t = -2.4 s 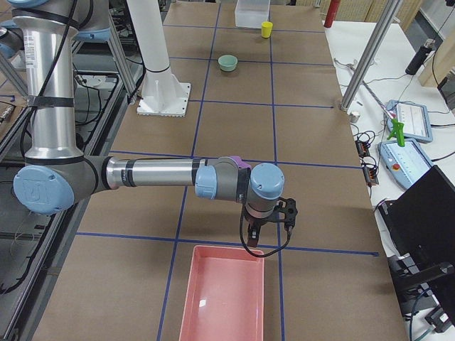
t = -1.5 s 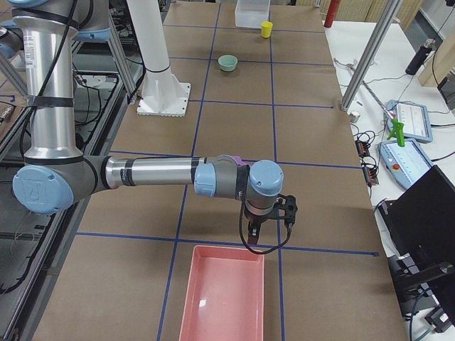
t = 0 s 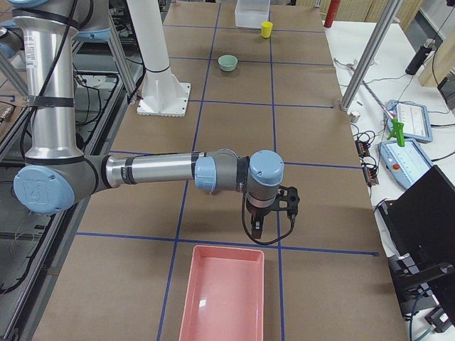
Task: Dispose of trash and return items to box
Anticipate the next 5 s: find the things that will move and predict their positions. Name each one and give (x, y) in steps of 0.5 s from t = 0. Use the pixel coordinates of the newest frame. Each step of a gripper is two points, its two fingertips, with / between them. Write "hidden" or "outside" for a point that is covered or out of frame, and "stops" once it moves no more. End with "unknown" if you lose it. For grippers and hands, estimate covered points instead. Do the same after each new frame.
light green bowl: (227, 63) (227, 63) (227, 63) (227, 63) (227, 63) (228, 63) (229, 64) (231, 64) (237, 54) (246, 38) (253, 24)
robot's left gripper: outside/(257, 3) outside/(262, 2) (268, 7)/(271, 12) (258, 27)/(262, 32) (243, 49)/(246, 54) (234, 56)/(236, 62) (230, 58)/(232, 64) (230, 62)/(230, 63) (228, 59)/(228, 59) (240, 41)/(240, 42) (253, 22)/(253, 22)
robot's right gripper: (257, 209)/(256, 234) (257, 208)/(255, 233) (257, 207)/(256, 232) (256, 206)/(255, 231) (256, 204)/(255, 229) (257, 202)/(255, 226) (257, 197)/(256, 221) (257, 195)/(256, 219) (255, 186)/(255, 209) (248, 163)/(252, 182) (240, 149)/(245, 165)

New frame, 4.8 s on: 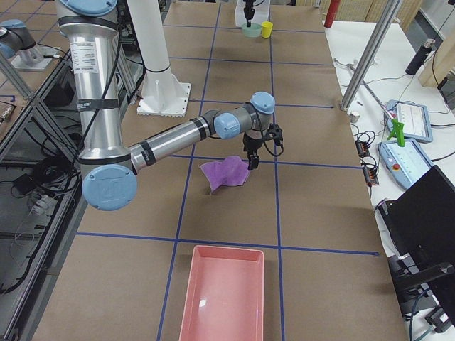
purple cloth: (226, 173) (226, 173) (226, 173) (231, 169) (240, 161) (247, 153) (249, 156) (250, 161) (247, 179) (244, 198) (245, 239)
light green bowl: (251, 30) (255, 18) (259, 5) hidden hidden (258, 1) (257, 6) (256, 11) (255, 14) stops
robot's left gripper: (248, 30)/(248, 31) (256, 16)/(257, 16) (259, 3)/(259, 3) outside outside outside (254, 3)/(254, 3) (252, 12)/(252, 12) (252, 8)/(253, 11) outside outside
robot's right gripper: (245, 153)/(250, 170) (236, 151)/(241, 166) (231, 157)/(236, 169) (235, 163)/(235, 163) (240, 149)/(241, 149) (248, 142)/(248, 143) (249, 142)/(249, 143) (250, 144)/(250, 145) (251, 154)/(250, 154) (241, 182)/(241, 182) (242, 226)/(242, 227)

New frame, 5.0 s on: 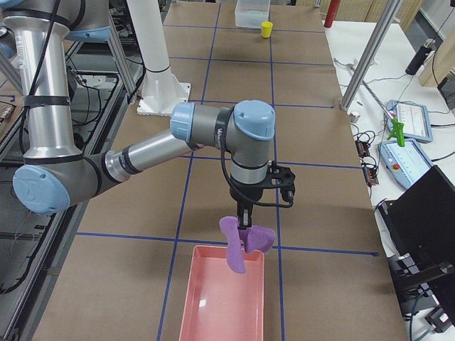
purple cloth: (245, 241) (239, 266) (232, 292) (225, 317) stops
yellow cup: (267, 29) (267, 29) (267, 29) (267, 29) (267, 29) (267, 29) (267, 29) (267, 27) (269, 15) (263, 10) (256, 5)
robot's left gripper: outside (272, 4)/(276, 7) (272, 8)/(276, 12) (270, 14)/(274, 19) (267, 21)/(270, 25) (263, 24)/(265, 28) (262, 27)/(264, 31) (264, 29)/(264, 29) (267, 14)/(267, 14) outside outside
robot's right gripper: (242, 228)/(242, 229) (230, 275)/(230, 276) (231, 296)/(231, 310) (243, 256)/(245, 286) (245, 226)/(247, 253) (247, 210)/(248, 237) (247, 202)/(249, 229) (244, 201)/(246, 227) (241, 200)/(242, 226) stops

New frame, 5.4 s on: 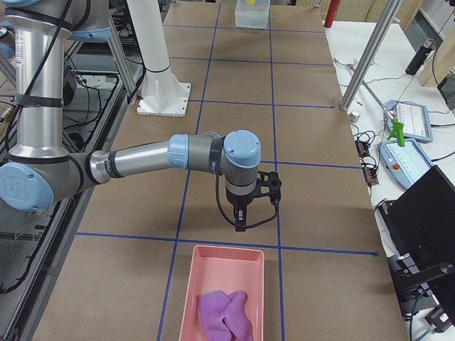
robot's left gripper: outside outside outside outside/(251, 0) outside outside outside outside/(262, 0) stops
robot's right gripper: (239, 202)/(240, 228) (239, 201)/(240, 227) (239, 201)/(240, 227) (239, 201)/(240, 227) (239, 201)/(240, 227) (239, 201)/(241, 227) (238, 205)/(239, 231) (238, 210)/(236, 236) (237, 212)/(234, 238) (236, 212)/(234, 238) (235, 216)/(234, 241)

